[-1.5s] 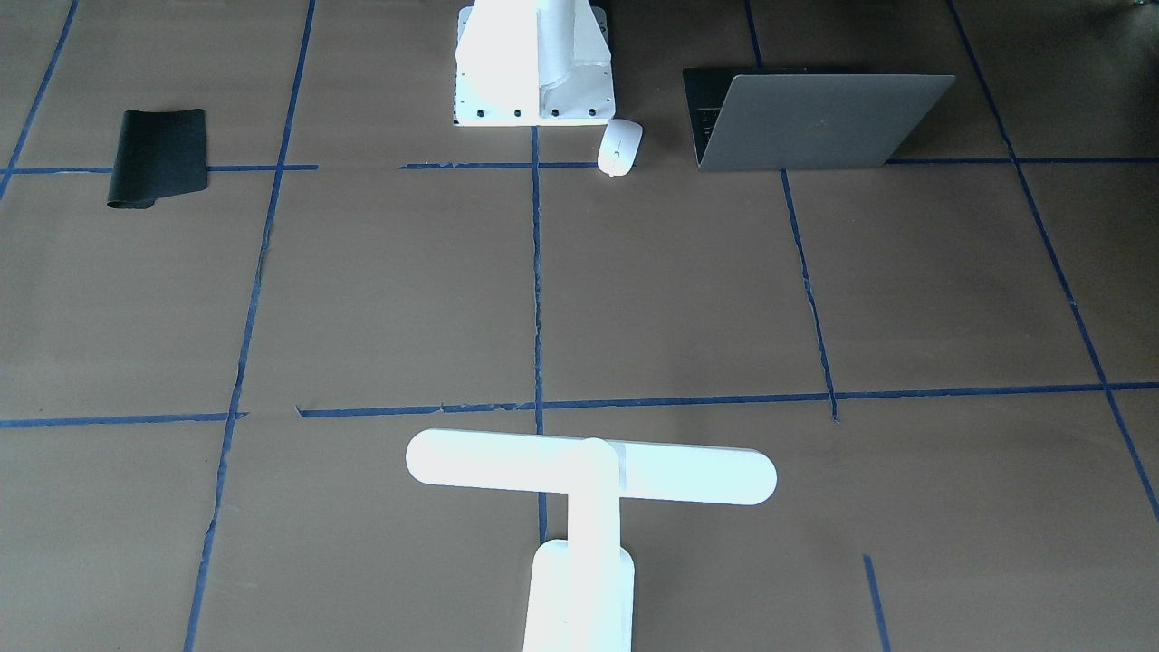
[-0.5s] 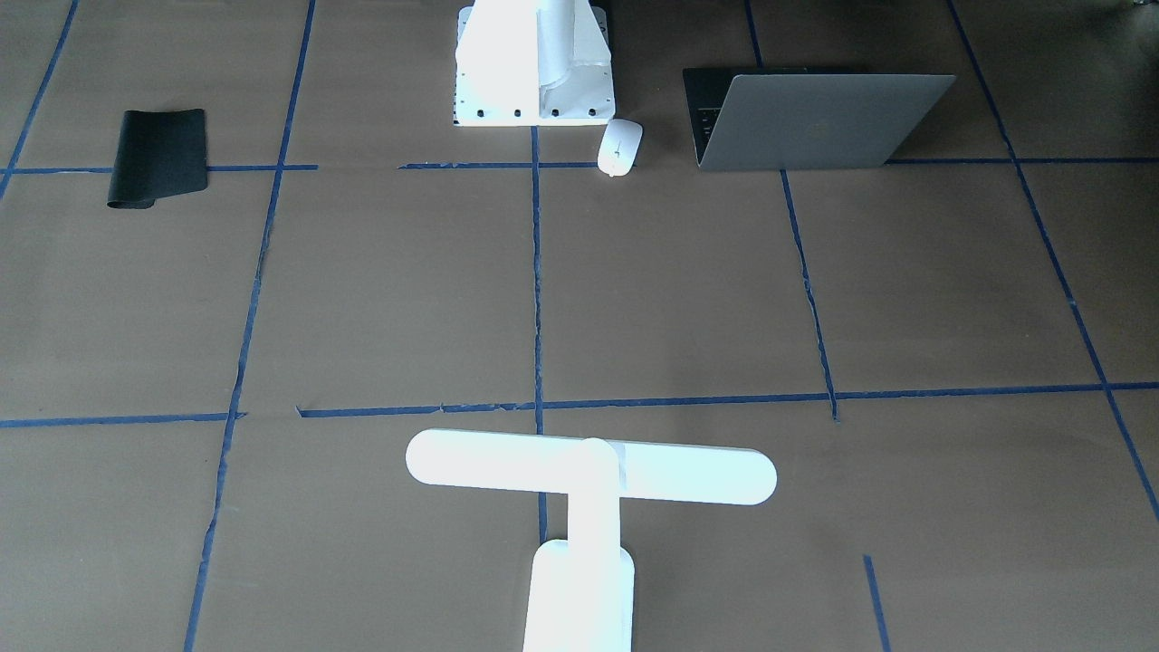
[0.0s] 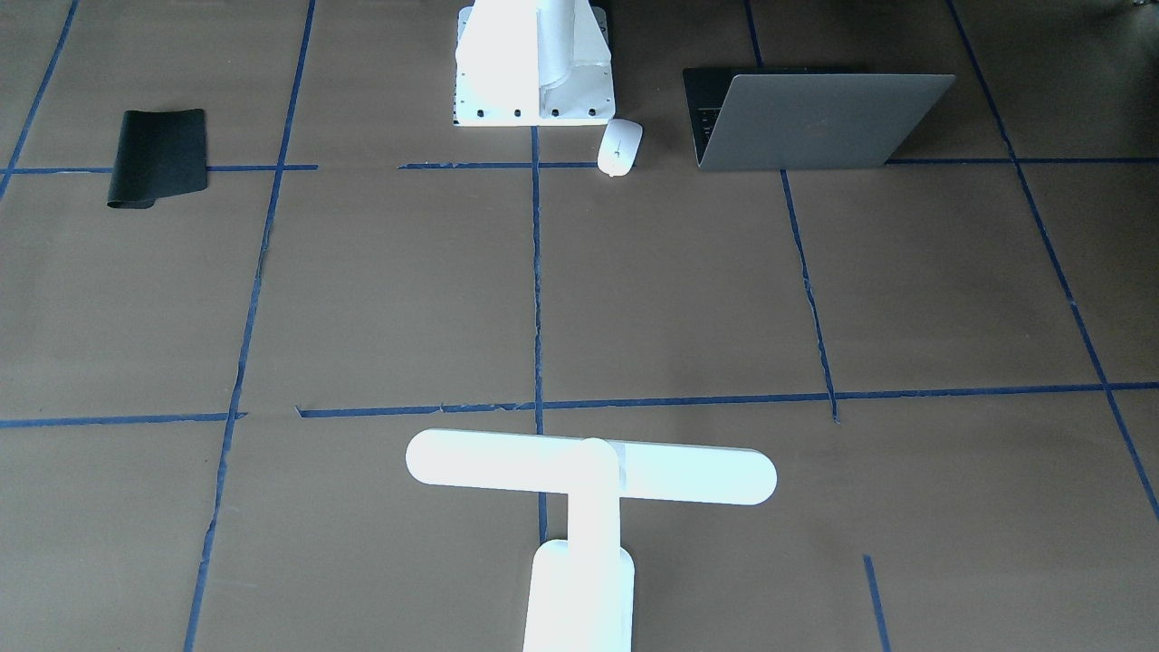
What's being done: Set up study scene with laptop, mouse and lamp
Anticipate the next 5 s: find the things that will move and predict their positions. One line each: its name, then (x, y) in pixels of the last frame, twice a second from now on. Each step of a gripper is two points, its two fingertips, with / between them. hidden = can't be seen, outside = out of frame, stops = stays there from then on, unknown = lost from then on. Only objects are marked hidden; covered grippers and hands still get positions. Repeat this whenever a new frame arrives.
robot's left gripper: outside outside outside (1157, 87)/(1106, 114) (1056, 44)/(1018, 80) (969, 44)/(943, 89) (894, 51)/(878, 99) (870, 49)/(860, 97) (864, 48)/(855, 96) (841, 45)/(829, 94) (832, 55)/(821, 103)

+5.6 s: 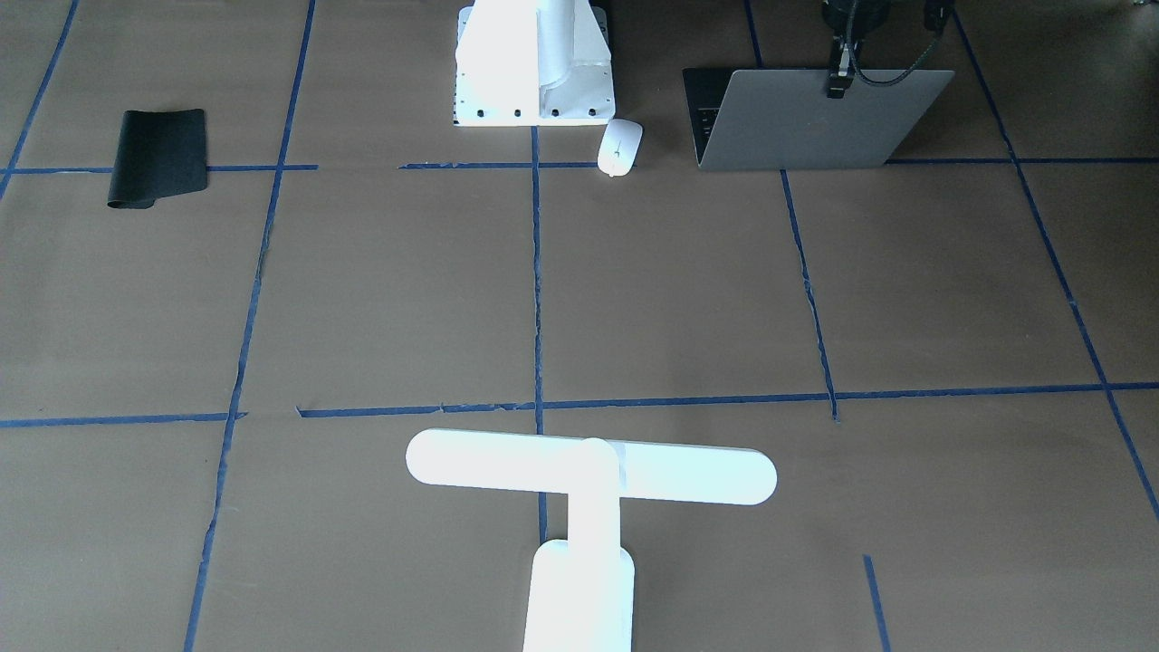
grey laptop: (808, 116) (824, 162) (840, 208) (829, 252) (754, 290) (678, 328) (612, 354) (575, 345) (564, 346) stops
robot's left gripper: (838, 81)/(834, 104) (874, 103)/(875, 106) (893, 141)/(893, 145) (869, 228)/(871, 231) (786, 309)/(788, 313) (695, 364)/(696, 368) (617, 335)/(618, 338) (580, 333)/(581, 336) (572, 337)/(573, 340) (566, 339)/(566, 344) (574, 298)/(576, 356)

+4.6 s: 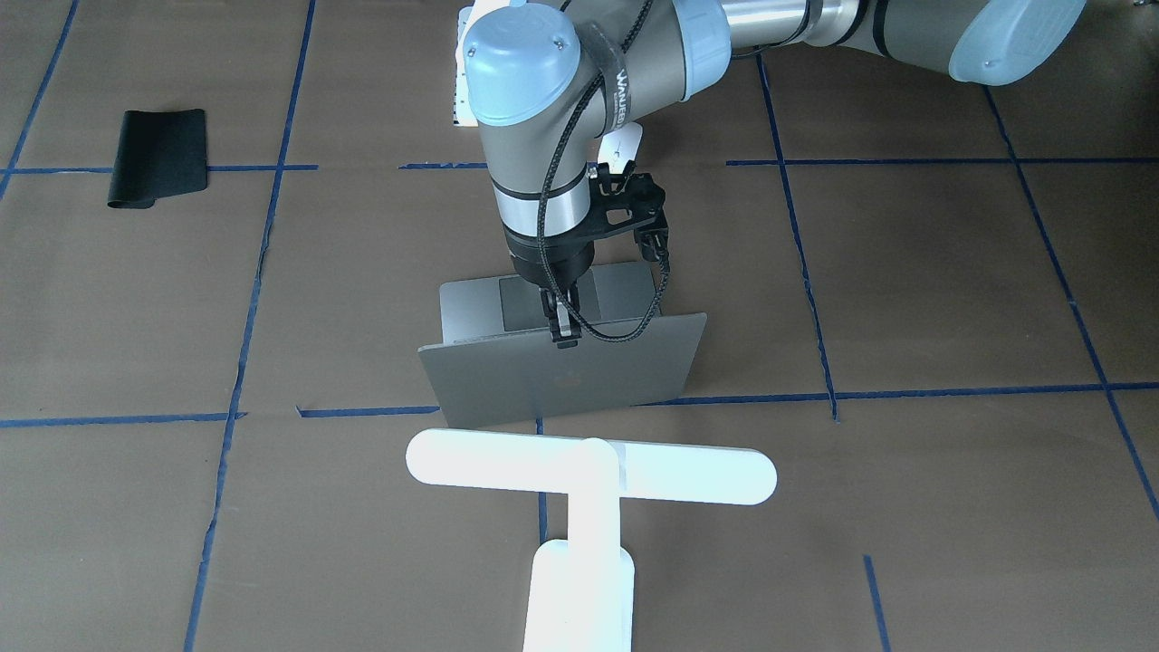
robot's left gripper: (566, 337)/(567, 346) (577, 289)/(579, 352) (628, 236)/(619, 292) (661, 177)/(627, 218) (695, 147)/(644, 173) (687, 131)/(632, 152) (681, 127)/(627, 147) (676, 123)/(621, 142) stops
robot's right gripper: outside outside outside outside outside outside (78, 182)/(23, 190) (120, 162)/(65, 172) (144, 143)/(91, 154) (147, 141)/(95, 150) (141, 145)/(102, 152)

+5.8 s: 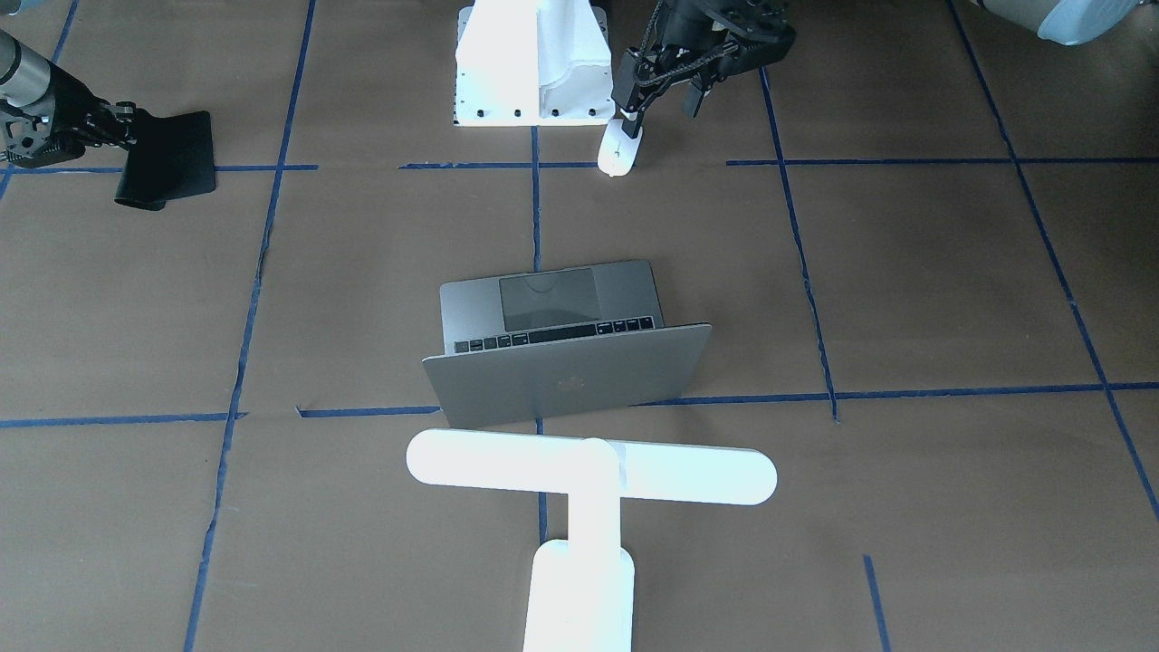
black mouse pad: (168, 158) (194, 180) (220, 202) (322, 274) (365, 313) (369, 331) stops
robot's left gripper: (684, 119)/(630, 137) (684, 120)/(630, 139) (685, 122)/(631, 141) (686, 125)/(632, 145) (688, 133)/(635, 154) (689, 136)/(635, 157) (695, 137)/(640, 157) (693, 126)/(635, 137) (667, 120)/(612, 123) (650, 134)/(597, 136) (647, 141)/(594, 143)
robot's right gripper: (138, 146)/(137, 146) (165, 158)/(164, 159) (220, 198)/(219, 198) (306, 254)/(306, 255) (344, 306)/(342, 307) (341, 314)/(338, 315) (351, 305)/(299, 324) (306, 303)/(241, 312) (223, 294)/(146, 300) (142, 287)/(53, 296) (124, 287)/(32, 297)

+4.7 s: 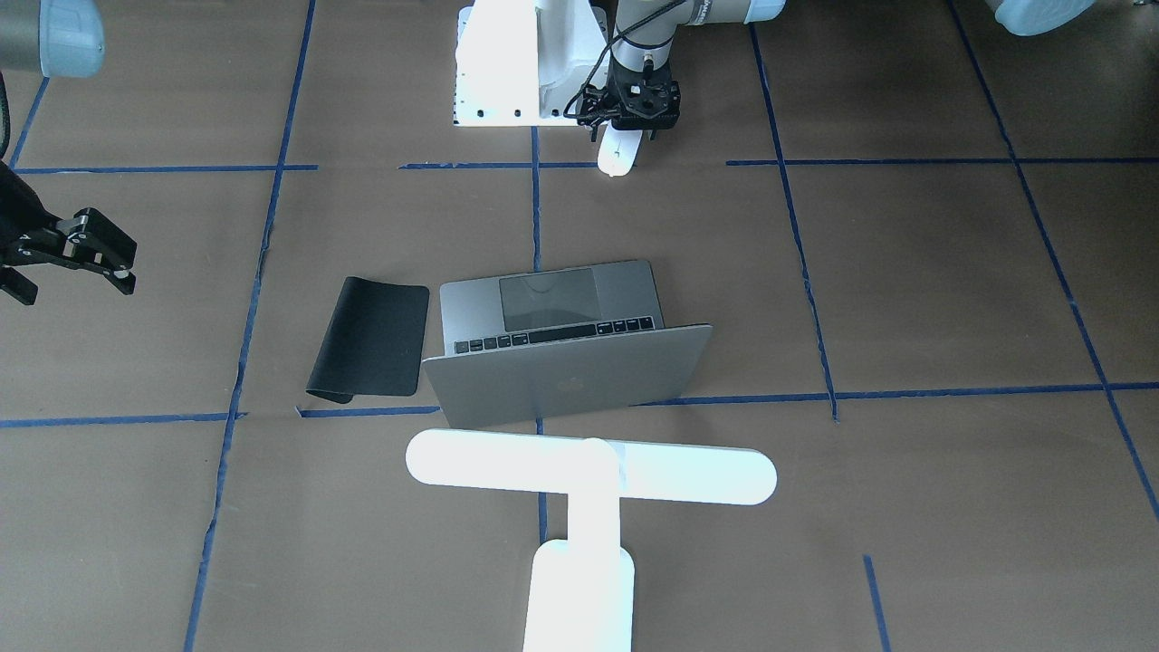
white computer mouse: (619, 147) (619, 147) (619, 147) (620, 148) (621, 150) (613, 161) (590, 179) (522, 213) (455, 248) (399, 280) (392, 303)
robot's left gripper: (647, 137)/(594, 139) (647, 142)/(594, 144) (648, 144)/(595, 147) (647, 148)/(596, 151) (636, 152)/(600, 154) (637, 160)/(600, 162) (611, 179)/(572, 181) (544, 208)/(502, 209) (463, 238)/(417, 242) (420, 281)/(373, 287) (414, 314)/(368, 320)
robot's right gripper: (128, 287)/(37, 296) (123, 287)/(32, 297) (124, 288)/(33, 297) (124, 287)/(32, 297) (123, 287)/(31, 296) (121, 287)/(29, 296) (96, 286)/(2, 296) outside outside outside outside

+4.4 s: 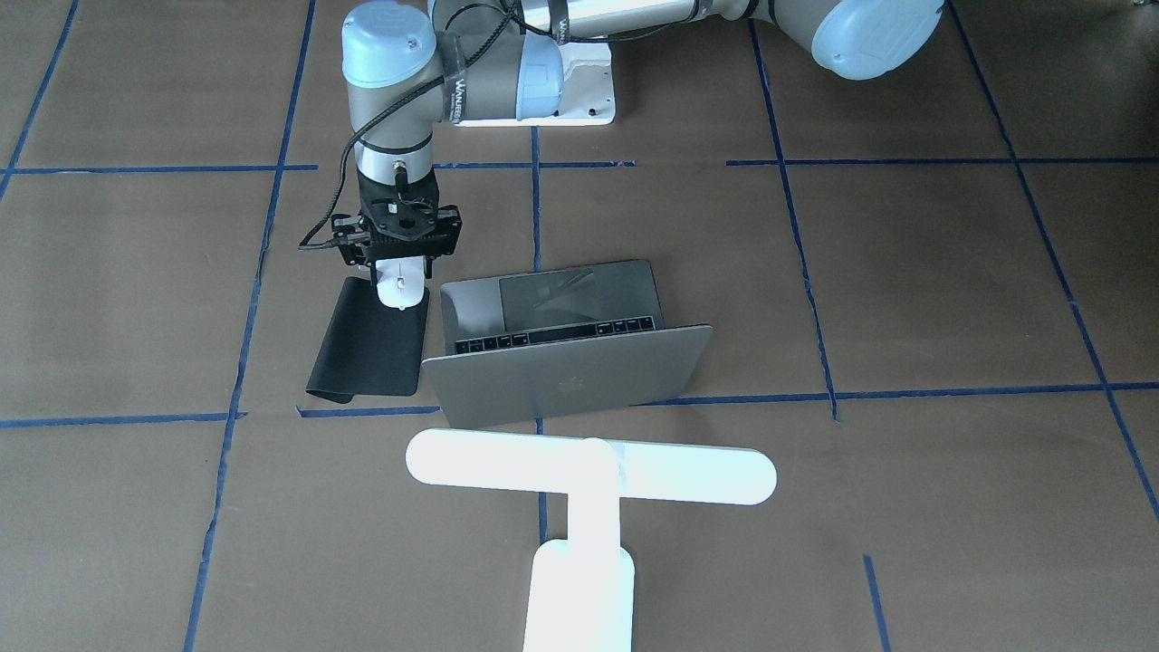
white computer mouse: (400, 275) (393, 298) (386, 321) (385, 333) stops
robot's left gripper: (426, 273)/(379, 278) (414, 309)/(368, 315) (410, 327)/(364, 333) (409, 327)/(345, 333) (404, 324)/(334, 331) (484, 290)/(416, 298) (612, 228)/(547, 227) (755, 227)/(689, 220) (969, 245)/(898, 232) outside/(1108, 242) outside

